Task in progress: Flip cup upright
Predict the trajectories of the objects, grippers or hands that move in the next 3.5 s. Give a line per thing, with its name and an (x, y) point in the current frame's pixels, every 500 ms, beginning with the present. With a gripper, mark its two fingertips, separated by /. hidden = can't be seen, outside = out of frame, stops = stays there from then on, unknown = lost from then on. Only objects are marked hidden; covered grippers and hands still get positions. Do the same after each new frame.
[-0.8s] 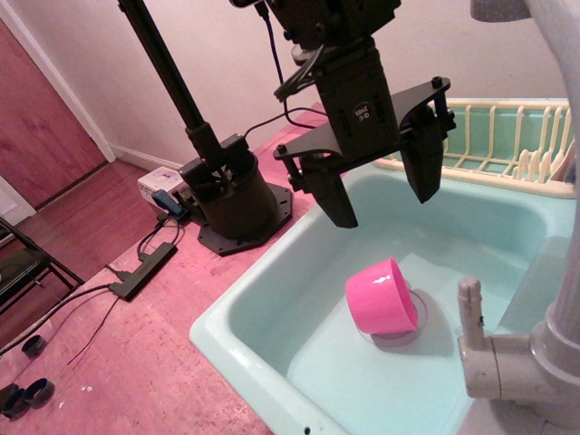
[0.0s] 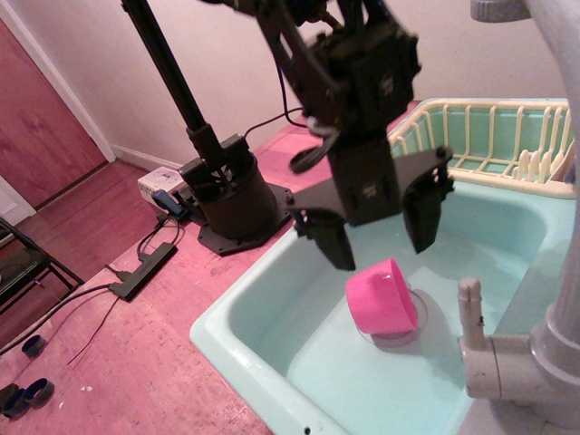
pink plastic cup: (382, 299) (382, 299) (382, 299) (401, 297) (420, 302) (412, 304) (405, 307) (400, 309)
black robot gripper: (347, 268)/(423, 249) (345, 290)/(419, 273) (343, 311)/(414, 297) (359, 317)/(394, 311) (373, 324)/(391, 321) (364, 313)/(406, 305) (355, 302)/(420, 288) (347, 294)/(431, 275)

